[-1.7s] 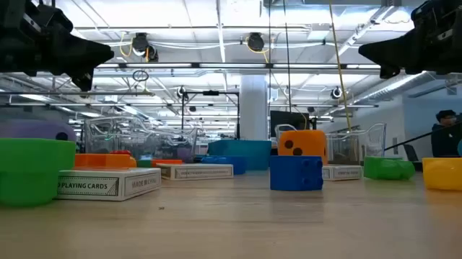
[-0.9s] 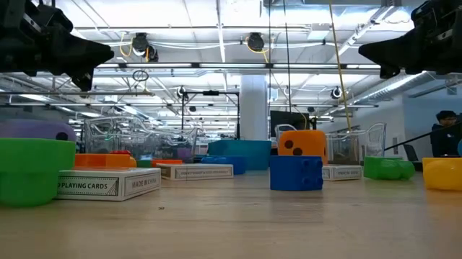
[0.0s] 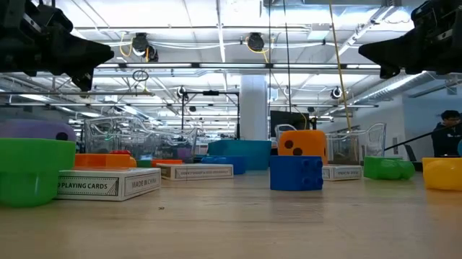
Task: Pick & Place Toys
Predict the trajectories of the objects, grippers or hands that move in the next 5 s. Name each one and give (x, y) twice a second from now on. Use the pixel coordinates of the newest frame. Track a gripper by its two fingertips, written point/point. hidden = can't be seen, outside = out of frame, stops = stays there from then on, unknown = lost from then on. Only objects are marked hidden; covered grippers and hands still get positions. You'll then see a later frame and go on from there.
robot's left gripper: (114, 53)/(111, 49) (114, 53)/(111, 49) (114, 53)/(111, 49) (114, 53)/(111, 49) (114, 52)/(111, 48) (113, 25)/(111, 20) (122, 30)/(119, 25) (150, 18)/(148, 14) (208, 44)/(207, 41) (208, 59)/(207, 57) (202, 66)/(200, 62)
robot's right gripper: (361, 55)/(360, 56) (361, 54)/(360, 55) (362, 39)/(361, 41) (360, 24)/(358, 27) (325, 50)/(320, 56) (299, 48)/(294, 58) stops

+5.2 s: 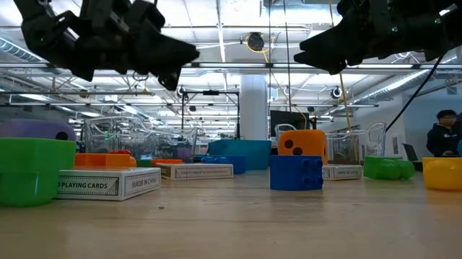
robot's left gripper: (196, 47)/(192, 43) outside (190, 5)/(188, 1) (184, 23)/(181, 16) (189, 46)/(184, 38) (188, 48)/(185, 41) (187, 57)/(184, 50) (186, 60)/(183, 54) (186, 61)/(182, 55) stops
robot's right gripper: (299, 46)/(294, 58) (299, 46)/(294, 58) (296, 27)/(292, 45) (292, 33)/(292, 47) (292, 21)/(290, 38) (304, 33)/(299, 50) (343, 113)/(327, 113) (384, 146)/(358, 145) (399, 163)/(369, 159) (392, 163)/(363, 157) (392, 174)/(367, 165)

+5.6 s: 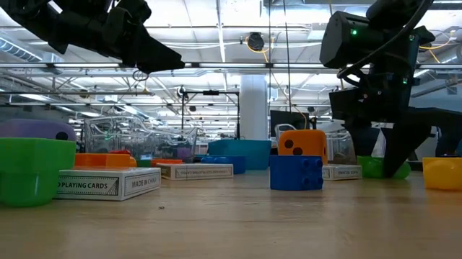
green toy block: (383, 168) (379, 165) (378, 163) (375, 163) (365, 165) (358, 166) (358, 166) (359, 166) (360, 166) stops
robot's right gripper: (389, 173)/(366, 166) (386, 172)/(369, 166) (385, 172)/(369, 166) (381, 170)/(366, 165) (335, 133)/(326, 131) (339, 121)/(333, 121) (351, 151)/(340, 146) (360, 161)/(347, 155) (364, 164)/(354, 159) (363, 163)/(356, 160) (363, 163)/(358, 160)

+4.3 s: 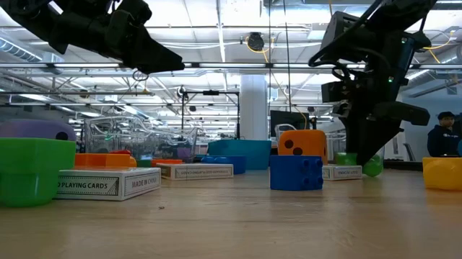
green toy block: (359, 165) (361, 164) (362, 162) (344, 156) (313, 146) (312, 151) (312, 154) (320, 155) (343, 155) (358, 155) (358, 155)
white playing card box: (328, 172) (328, 172) (328, 172) (328, 172) (328, 172) (328, 172) (328, 172) (331, 172) (348, 172) (360, 171) (360, 171)
robot's right gripper: (363, 164)/(355, 160) (363, 163)/(358, 161) (363, 159)/(358, 157) (345, 137)/(342, 136) (318, 85)/(318, 85) (301, 69)/(299, 75) (287, 90)/(282, 101) (310, 140)/(305, 145) (360, 129)/(354, 133) (339, 116)/(336, 119) (303, 86)/(306, 95)

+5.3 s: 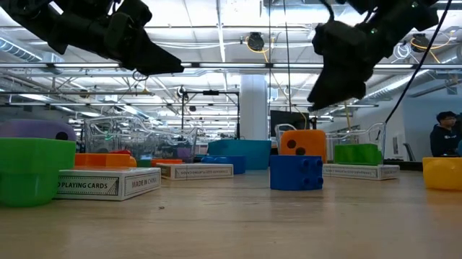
green toy block: (358, 155) (358, 155) (359, 155) (360, 154) (362, 152) (352, 141) (306, 92) (261, 43) (237, 31) (236, 29) (235, 21)
robot's left gripper: (184, 68)/(181, 63) (185, 68)/(181, 63) (184, 69)/(182, 64) (184, 69)/(182, 64) (184, 69)/(182, 64) (184, 69)/(182, 64) (186, 63)/(184, 57) (197, 46)/(192, 33) (214, 34)/(207, 19) (252, 25)/(243, 8) (252, 22)/(243, 7)
robot's right gripper: (311, 103)/(316, 110) (333, 138)/(341, 139) (351, 143)/(360, 142) (356, 146)/(364, 145) (367, 155)/(373, 155) (372, 156)/(373, 156) (331, 105)/(331, 105) (259, 46)/(259, 47) (234, 45)/(234, 46) (234, 45)/(234, 45) (232, 38)/(232, 38)

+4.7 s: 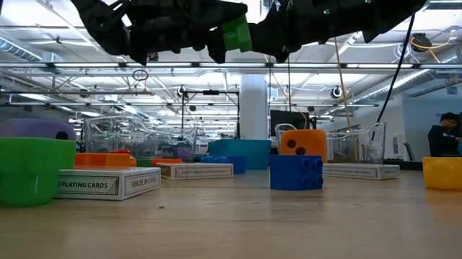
green toy block: (235, 29) (235, 15) (237, 6) (238, 6) (239, 8) (231, 15) (221, 25) (209, 39) (186, 64) (159, 73) (144, 87)
robot's left gripper: (253, 26)/(244, 11) (251, 16)/(242, 1) (246, 1)/outside (251, 3)/outside (249, 2)/outside (249, 3)/outside (243, 8)/(240, 1) (217, 37)/(217, 34) (195, 63)/(196, 62) (169, 78)/(170, 78) (151, 86)/(151, 87)
robot's right gripper: (233, 44)/(233, 44) (231, 30)/(231, 30) (234, 19)/(234, 20) (234, 19)/(234, 20) (234, 21)/(234, 21) (234, 18)/(235, 24) (260, 10)/(260, 21) (289, 30)/(287, 42) (309, 37)/(305, 50) stops

